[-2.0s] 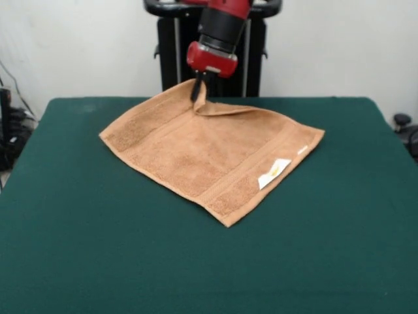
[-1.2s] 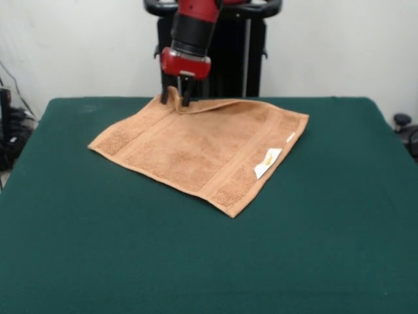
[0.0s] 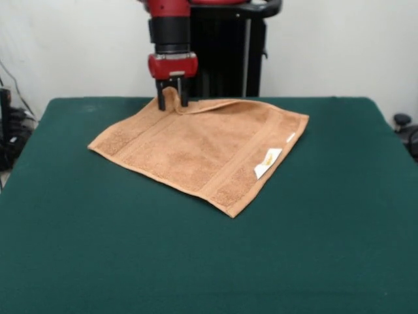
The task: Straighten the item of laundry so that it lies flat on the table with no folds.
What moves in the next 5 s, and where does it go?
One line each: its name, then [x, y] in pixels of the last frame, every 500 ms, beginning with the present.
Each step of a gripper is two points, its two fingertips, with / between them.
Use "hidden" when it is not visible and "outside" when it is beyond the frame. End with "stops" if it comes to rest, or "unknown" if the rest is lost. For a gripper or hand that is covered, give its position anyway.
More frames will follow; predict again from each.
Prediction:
gripper: [182, 105]/[166, 107] [183, 105]/[166, 108] [183, 105]/[168, 110] [184, 105]/[168, 111] [196, 102]/[179, 110] [230, 94]/[214, 107] [250, 89]/[236, 104] [236, 94]/[221, 107] [223, 107]/[223, 107] [217, 110]/[217, 110] [204, 106]/[204, 106]

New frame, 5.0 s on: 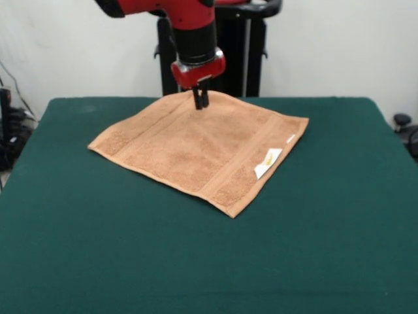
gripper: [204, 106]/[204, 106] [191, 105]/[191, 105] [168, 108]/[168, 108] [149, 134]/[149, 134] [147, 139]/[147, 139] stops

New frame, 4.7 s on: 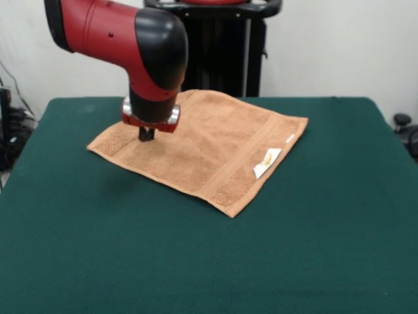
orange towel: [202, 144] [202, 144] [202, 144] [202, 144] [202, 144] [202, 144] [199, 148] [188, 164] [161, 199] [140, 217] [137, 219]
gripper: [146, 140]/[146, 140] [146, 141]/[146, 141] [146, 141]/[146, 141] [146, 142]/[146, 142] [146, 141]/[146, 141] [146, 141]/[146, 141] [145, 144]/[145, 144] [135, 170]/[135, 170] [113, 228]/[113, 228] [77, 275]/[53, 274] [60, 282]/[23, 281]

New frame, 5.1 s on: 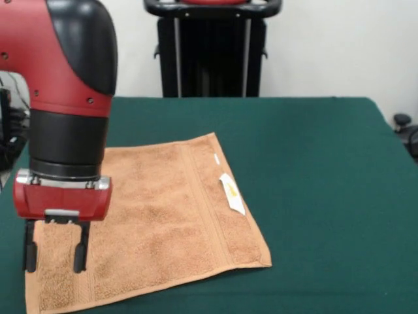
gripper: [70, 274]/[33, 274] [114, 244]/[82, 245] [113, 223]/[112, 223] [134, 207]/[134, 207] [143, 179]/[143, 179] [145, 157]/[145, 157] [148, 142]/[148, 142] [157, 135]/[157, 135] [158, 133]/[158, 133] [154, 131]/[154, 131] [153, 127]/[153, 127]

